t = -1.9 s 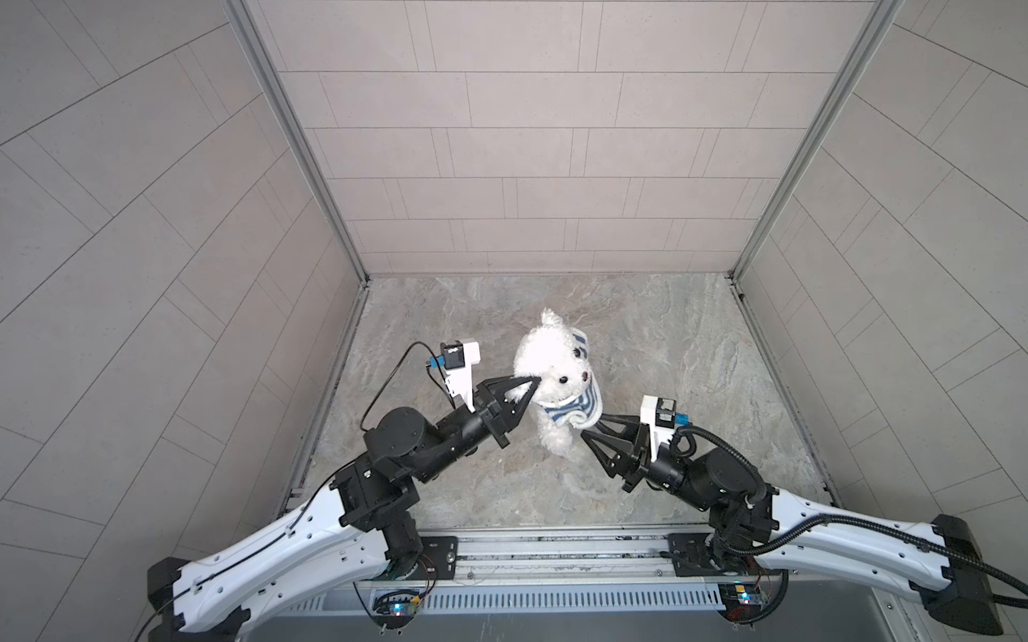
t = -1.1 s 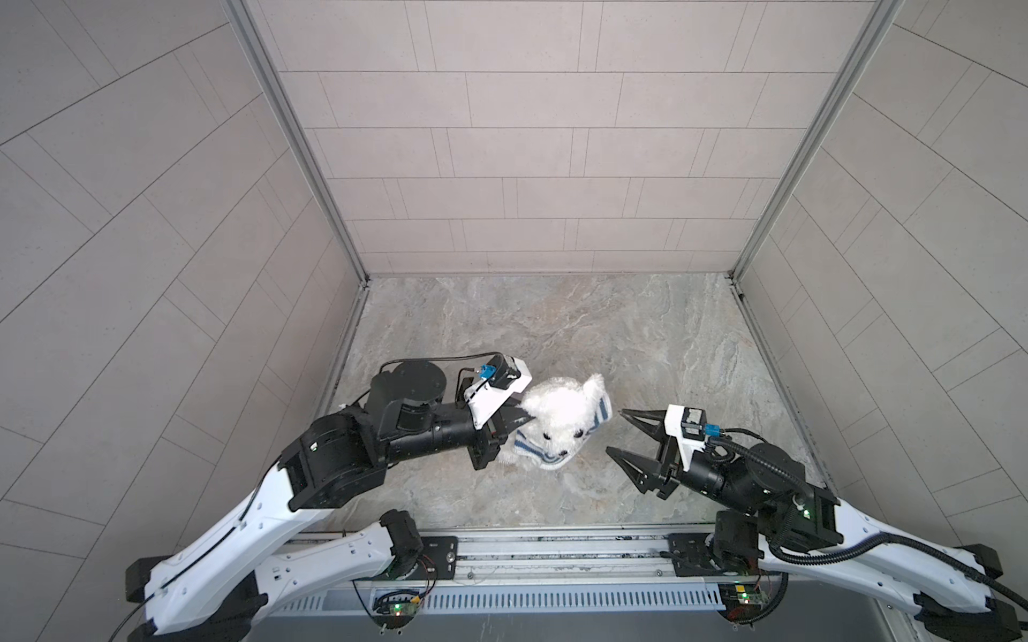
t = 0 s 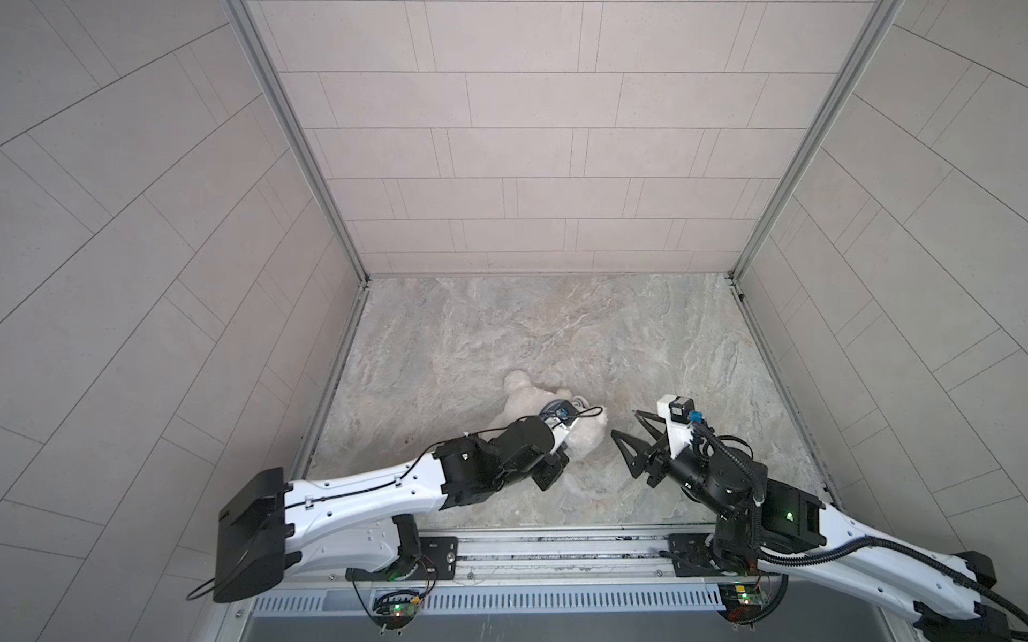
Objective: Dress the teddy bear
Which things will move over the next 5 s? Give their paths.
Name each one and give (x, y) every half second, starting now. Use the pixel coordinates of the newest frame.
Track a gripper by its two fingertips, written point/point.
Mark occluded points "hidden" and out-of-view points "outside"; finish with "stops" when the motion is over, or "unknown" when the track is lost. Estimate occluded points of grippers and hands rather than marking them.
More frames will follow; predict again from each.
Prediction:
white teddy bear: (548, 421) (552, 431) (554, 433) (555, 433) (557, 433) (557, 432) (560, 430) (563, 424) (567, 412) (572, 400) (578, 407)
blue and white striped sweater: (557, 424) (571, 437) (572, 438) (574, 438) (576, 437) (576, 437) (573, 434) (567, 427) (559, 410) (560, 388) (568, 384)
left gripper: (569, 445)/(567, 457) (588, 453)/(596, 470) (578, 448)/(590, 465) (567, 443)/(569, 455) (565, 441)/(565, 452) (564, 440)/(564, 450) (560, 439)/(560, 447) (549, 441)/(549, 448) (548, 441)/(548, 446) (540, 420)/(540, 425) (546, 423)/(546, 428)
right gripper: (634, 411)/(610, 432) (631, 439)/(608, 444) (616, 456)/(600, 459) (604, 457)/(594, 460) (605, 455)/(598, 459) (606, 451)/(600, 455) (605, 447)/(598, 450) (602, 443)/(596, 446) (592, 435)/(585, 439) (585, 426)/(579, 429) (583, 422)/(577, 426)

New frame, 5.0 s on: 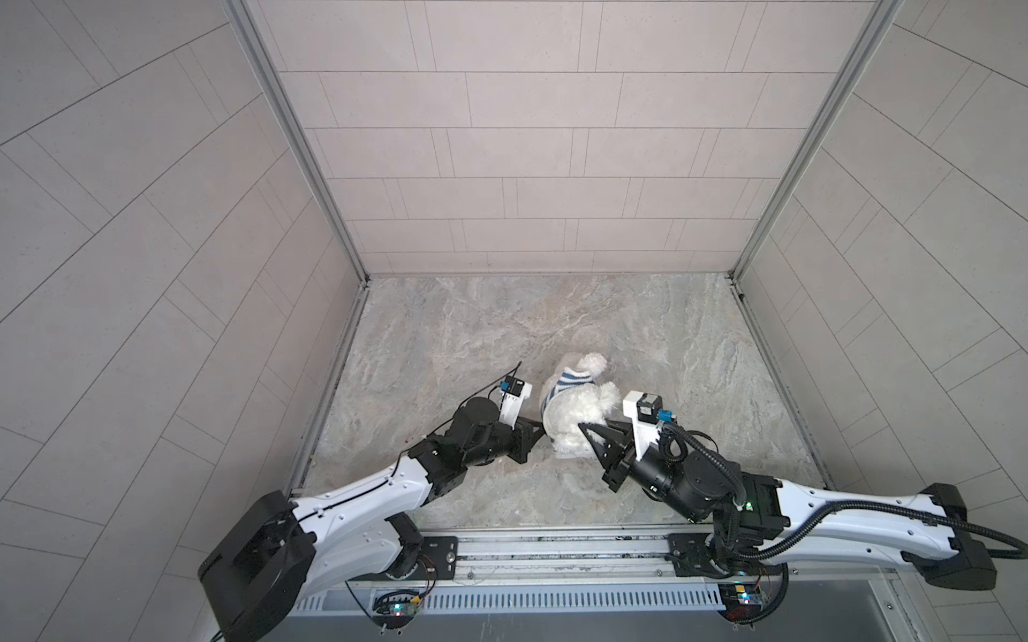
white teddy bear: (578, 408) (580, 415) (581, 412) (580, 393) (573, 396) (552, 433) (542, 442) (534, 444) (525, 443) (515, 442) (516, 439)
blue and white striped sweater: (569, 384) (573, 390) (571, 392) (566, 388) (557, 403) (536, 442) (530, 451) (525, 452) (518, 447) (511, 441) (512, 439)
left gripper: (546, 424)/(546, 429) (553, 429)/(552, 445) (552, 431)/(553, 444) (538, 435)/(547, 448) (521, 439)/(536, 453) (506, 414)/(526, 427) (512, 420)/(522, 431) (516, 425)/(519, 434) (512, 421)/(515, 428) (509, 417)/(510, 422) (509, 414)/(510, 418)
right gripper: (583, 422)/(577, 425) (575, 424)/(569, 426) (581, 424)/(575, 427) (599, 406)/(593, 409) (603, 405)/(595, 409) (585, 431)/(582, 440) (580, 441)/(577, 452) (577, 441)/(572, 459) (576, 429)/(567, 462) (574, 416)/(561, 466) (563, 419)/(546, 470)

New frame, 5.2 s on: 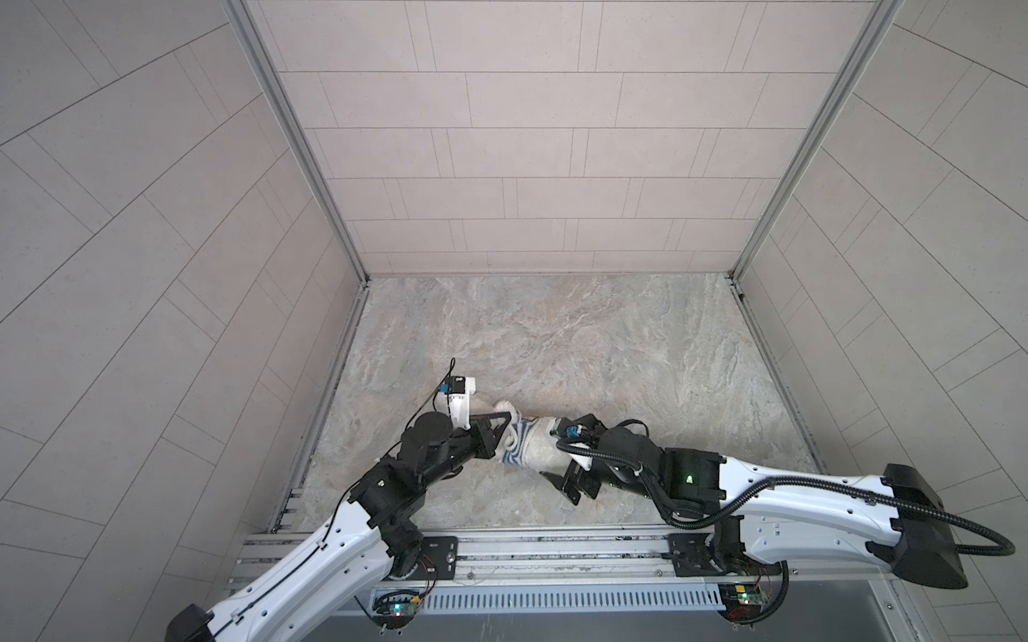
blue and white striped sweater: (514, 438) (514, 438) (525, 443) (533, 441) (540, 439) (541, 438) (540, 438) (540, 443) stops
left gripper: (509, 412)/(511, 417) (509, 414)/(511, 419) (516, 416)/(517, 421) (521, 427)/(522, 434) (526, 439)/(527, 447) stops
right gripper: (557, 422)/(540, 472) (551, 427)/(541, 461) (554, 429)/(553, 451) (559, 428)/(558, 450) (564, 427)/(564, 448) (565, 427)/(565, 448) (565, 427)/(565, 448) (564, 434)/(564, 454) (563, 443)/(563, 461) stops

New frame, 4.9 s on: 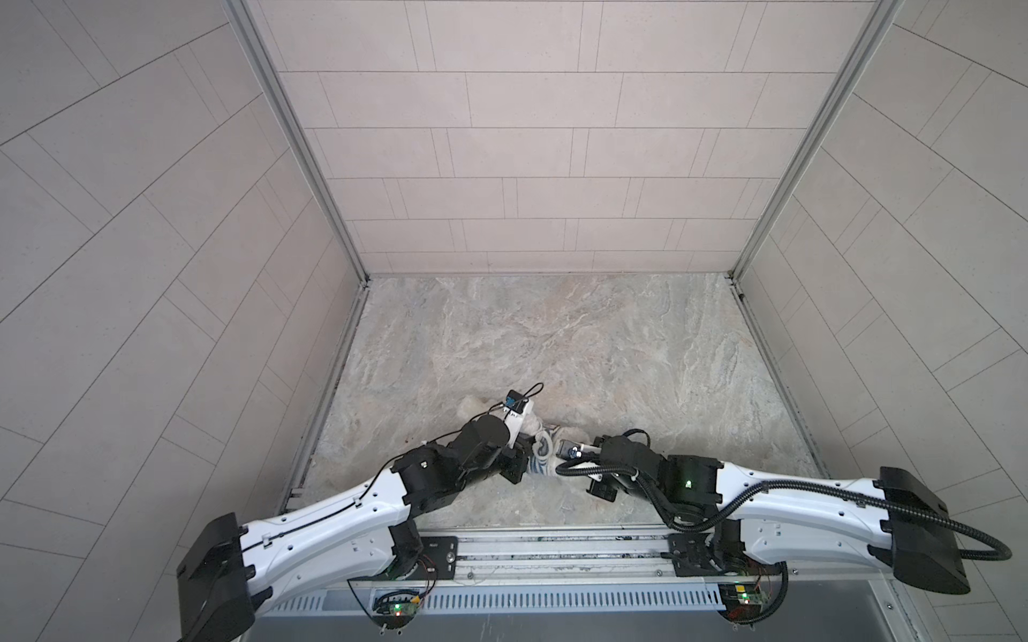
white teddy bear: (530, 440) (537, 440) (530, 443) (540, 444) (539, 447) (538, 448) (538, 445) (538, 440) (535, 412) (551, 401) (563, 392)
blue and white striped sweater: (541, 449) (535, 441) (525, 445) (522, 438) (520, 443) (518, 444) (516, 442) (518, 438) (528, 409) (542, 394) (553, 381)
left gripper: (535, 435)/(535, 443) (514, 427)/(514, 433) (517, 419)/(517, 424) (499, 415)/(499, 421) (496, 422)/(496, 428) (500, 422)/(500, 427) (491, 421)/(491, 427) (490, 421)/(494, 427) (483, 403)/(502, 408) (514, 409)/(524, 415) (537, 414)/(541, 421)
right gripper: (562, 445)/(562, 462) (573, 441)/(572, 459) (573, 449)/(567, 464) (577, 460)/(577, 466) (574, 464)/(572, 468) (570, 467)/(568, 471) (569, 465)/(567, 470) (572, 456)/(571, 462) (588, 419)/(585, 427) (590, 411)/(586, 417) (591, 404)/(587, 409)

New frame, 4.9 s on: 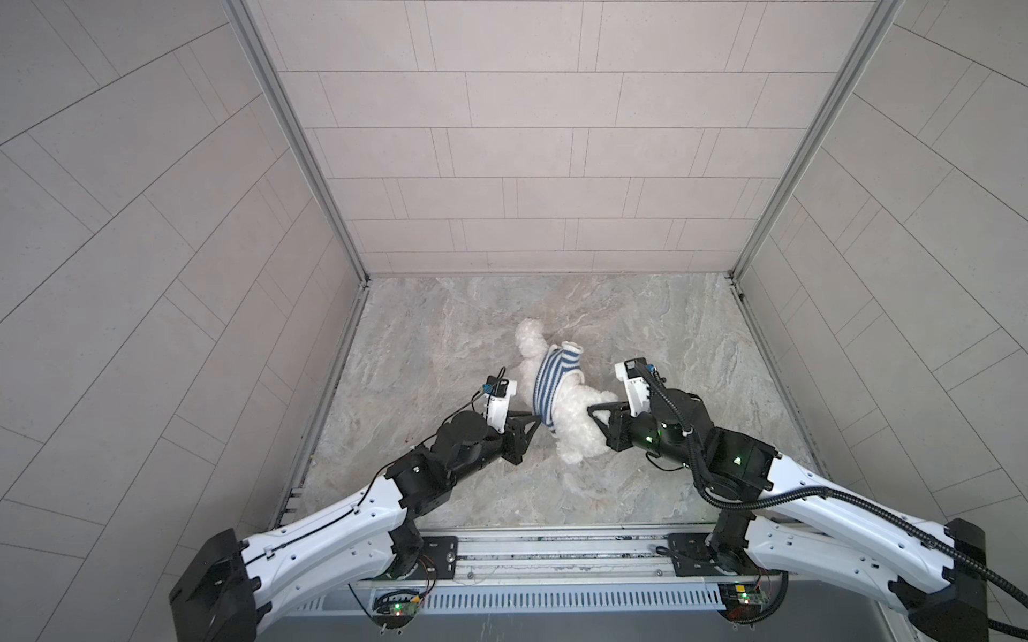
white teddy bear: (562, 393) (565, 390) (567, 385) (568, 386) (569, 388) (571, 392) (572, 393) (578, 392) (583, 392) (583, 392) (581, 403)
left gripper: (537, 414)/(540, 421) (540, 414)/(543, 421) (541, 411)/(543, 417) (534, 403)/(534, 410) (525, 396)/(525, 402) (518, 392)/(520, 397) (520, 392)/(521, 396) (528, 414)/(543, 440) (542, 432)/(568, 474) (565, 424)/(584, 454) (559, 427)/(576, 446)

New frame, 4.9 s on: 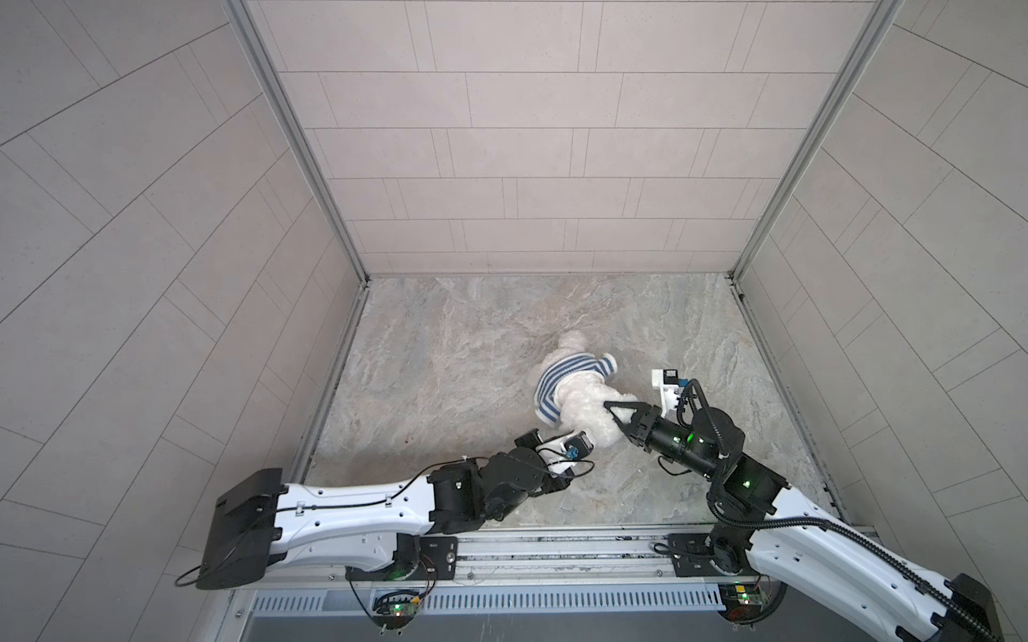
white teddy bear: (581, 396) (581, 445) (578, 445) (577, 441) (576, 438) (574, 434) (572, 428) (569, 422) (573, 419) (578, 417) (580, 424)
blue and white striped sweater: (569, 379) (554, 425) (559, 424) (558, 421) (558, 419) (556, 417) (549, 413) (543, 409) stops
left gripper: (561, 427)/(578, 445) (546, 429)/(559, 453) (541, 433)/(554, 464) (528, 423)/(548, 451) (514, 413)/(543, 437) (504, 405)/(537, 427) (511, 408)/(530, 425) (517, 411)/(524, 424) (523, 413)/(526, 421) (527, 413)/(528, 418) (519, 410)/(521, 415)
right gripper: (606, 401)/(602, 404) (628, 401)/(610, 421) (598, 421)/(585, 485) (603, 427)/(592, 471) (608, 433)/(600, 457) (614, 437)/(607, 445) (623, 431)/(614, 442) (631, 425)/(622, 438) (639, 424)/(630, 438) (647, 423)/(636, 437) (650, 430)/(639, 445)

